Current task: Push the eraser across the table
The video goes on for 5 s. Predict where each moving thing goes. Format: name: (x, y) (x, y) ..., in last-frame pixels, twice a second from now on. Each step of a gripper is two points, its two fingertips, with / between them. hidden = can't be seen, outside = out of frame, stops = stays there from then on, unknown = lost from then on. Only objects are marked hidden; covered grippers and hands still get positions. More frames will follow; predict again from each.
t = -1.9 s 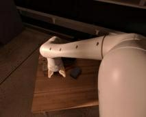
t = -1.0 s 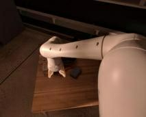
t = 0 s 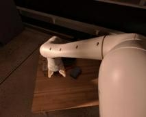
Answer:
robot's right gripper: (51, 77)/(65, 75) (52, 65)/(66, 64) (52, 64)/(66, 62) (56, 64)/(62, 63) (58, 62)/(59, 62) (58, 58)/(59, 58) (58, 61)/(59, 61) (57, 62)/(58, 62) (56, 63)/(57, 63) (54, 64)/(55, 64) (55, 66)/(56, 66)

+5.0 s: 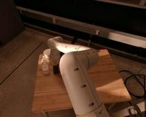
robot's right gripper: (55, 66)/(56, 66) (54, 66)/(54, 67) (55, 64)/(56, 65) (56, 64)/(56, 64) (55, 66)/(56, 66) (55, 67)/(56, 67) (54, 67)/(55, 67) (55, 64)/(56, 64) (53, 68)/(53, 68) (53, 69)/(54, 69) (51, 68)/(52, 68)

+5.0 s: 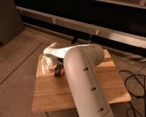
black eraser: (58, 71) (58, 71) (58, 71) (58, 71) (57, 73) (57, 74) (57, 74) (57, 74) hidden hidden (47, 73)
clear plastic bottle: (45, 66) (45, 66) (45, 66) (45, 66) (45, 66) (45, 66) (45, 66) (45, 66) (45, 66) (45, 66) (40, 66)
robot's right gripper: (51, 68)/(52, 68) (54, 67)/(55, 67) (57, 68)/(57, 68) (57, 69)/(58, 69) (57, 71)/(57, 71) (53, 71)/(54, 71) (57, 70)/(58, 70) (59, 71)/(60, 71) (59, 72)/(60, 72) (53, 70)/(54, 70) (48, 70)/(49, 70)

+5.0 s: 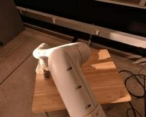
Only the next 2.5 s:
robot's right gripper: (48, 70)/(49, 70) (52, 67)/(53, 67) (57, 64)/(57, 64) (54, 62)/(55, 62) (50, 62)/(51, 62) (50, 62)/(50, 62)

